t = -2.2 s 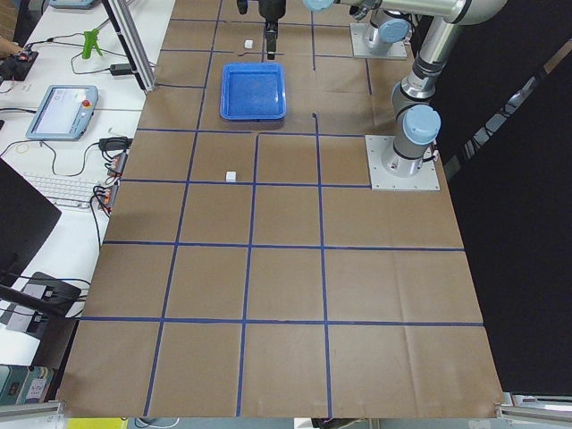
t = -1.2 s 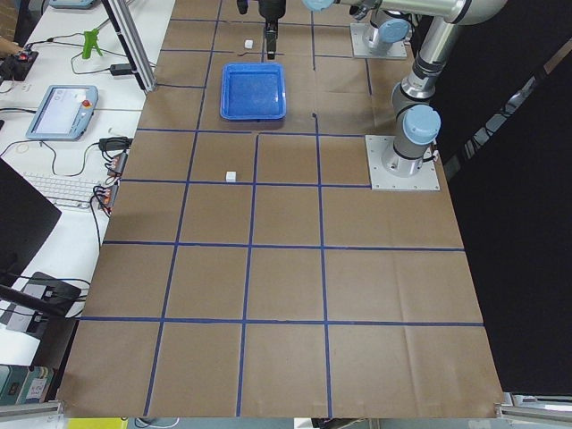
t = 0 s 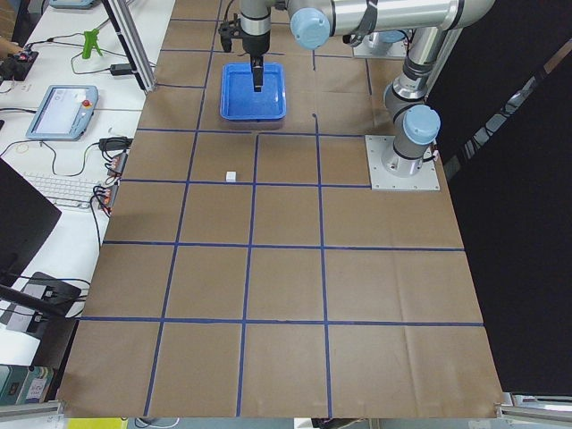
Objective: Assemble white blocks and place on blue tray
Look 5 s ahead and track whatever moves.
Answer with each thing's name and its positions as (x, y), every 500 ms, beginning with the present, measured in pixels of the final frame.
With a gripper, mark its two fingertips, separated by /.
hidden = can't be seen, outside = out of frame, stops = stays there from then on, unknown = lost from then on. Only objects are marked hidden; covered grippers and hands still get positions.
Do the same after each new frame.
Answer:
small white block: (231, 177) (231, 177) (231, 177) (231, 177) (231, 177) (230, 177) (230, 176) (228, 162) (227, 132) (237, 109) (246, 101)
robot's left gripper: (258, 91)/(256, 72) (243, 133)/(243, 113) (237, 152)/(237, 132) (233, 161)/(233, 142) (230, 172)/(231, 153) (231, 181)/(233, 162) (232, 180)/(233, 171) (226, 174)/(230, 167) (223, 135)/(231, 132) (238, 103)/(247, 103) (253, 92)/(261, 93)
robot's right gripper: outside outside outside outside outside outside (254, 23)/(236, 22) (263, 37)/(246, 38) (261, 42)/(244, 41) (260, 43)/(242, 42) (256, 44)/(246, 44)

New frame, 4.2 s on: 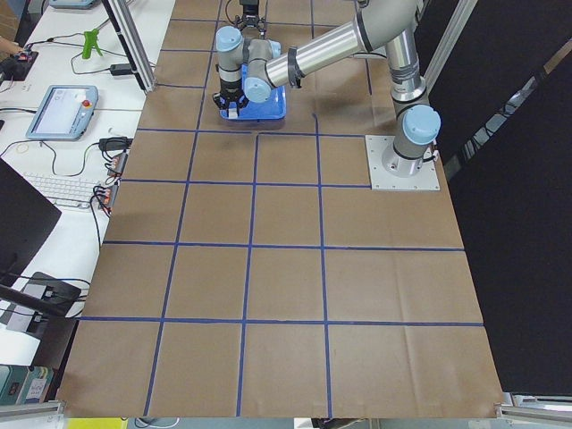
small white block: (232, 113) (241, 105) (250, 98) (256, 92) stops
small white block: hidden hidden hidden hidden hidden hidden hidden (257, 66) (256, 74) (256, 83) (257, 85)
robot's left gripper: (229, 116)/(238, 115) (247, 95)/(255, 95) (255, 93)/(263, 94) (253, 94)/(261, 95) (246, 91)/(266, 94) (246, 79)/(268, 79) (259, 70)/(282, 65) (265, 67)/(281, 55) (271, 64)/(277, 48) (275, 61)/(273, 44) (275, 60)/(272, 43)
robot's right gripper: (260, 43)/(243, 42) (259, 43)/(243, 42) (254, 44)/(247, 44) (251, 41)/(245, 40) (252, 27)/(245, 26) (263, 29)/(255, 29) (267, 41)/(260, 41) (265, 58)/(257, 57) (260, 76)/(253, 75) (260, 84)/(253, 84) (261, 87)/(254, 86)

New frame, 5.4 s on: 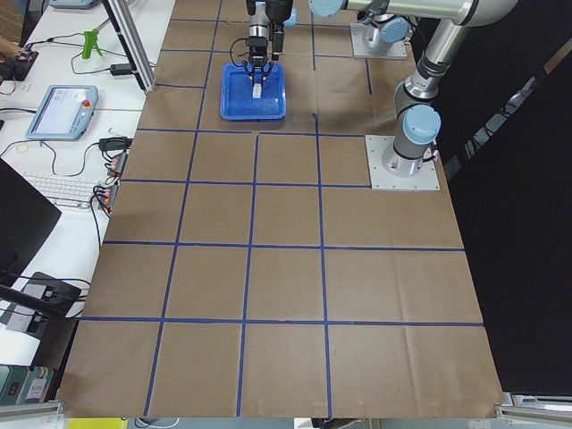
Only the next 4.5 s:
robot's right gripper: (262, 87)/(255, 87) (262, 87)/(254, 87) (261, 87)/(254, 87) (262, 87)/(253, 86) (263, 87)/(252, 86) (261, 81)/(244, 80) (254, 64)/(235, 61) (252, 38)/(235, 34) (254, 14)/(241, 7) outside

